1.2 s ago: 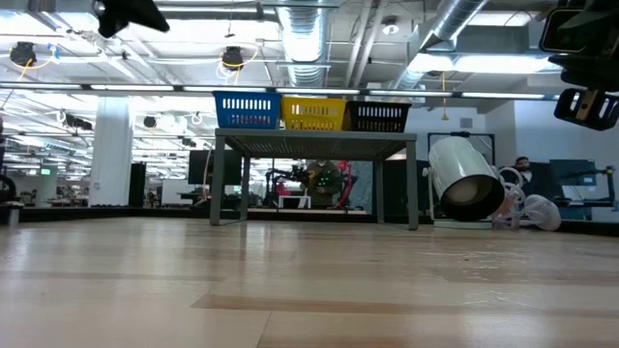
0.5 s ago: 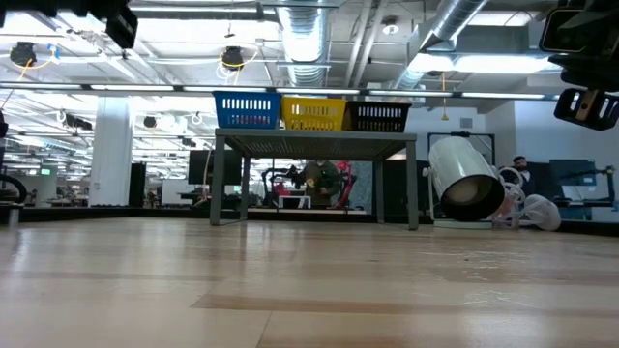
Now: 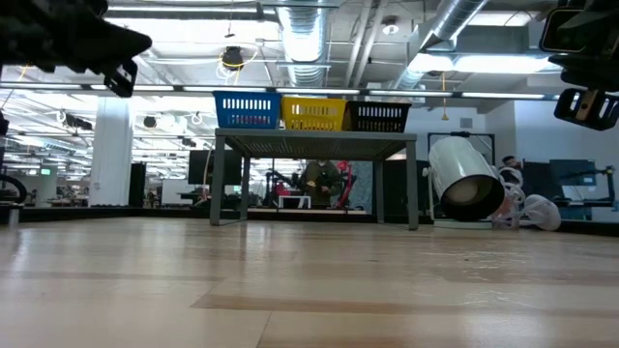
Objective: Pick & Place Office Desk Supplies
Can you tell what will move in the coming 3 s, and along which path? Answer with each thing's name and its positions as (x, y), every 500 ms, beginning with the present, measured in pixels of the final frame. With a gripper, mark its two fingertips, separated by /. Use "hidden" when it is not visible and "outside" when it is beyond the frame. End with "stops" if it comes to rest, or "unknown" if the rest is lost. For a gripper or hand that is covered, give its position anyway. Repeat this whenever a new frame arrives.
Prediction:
robot's left gripper: (153, 43)/(153, 43) (152, 86)/(152, 86) stops

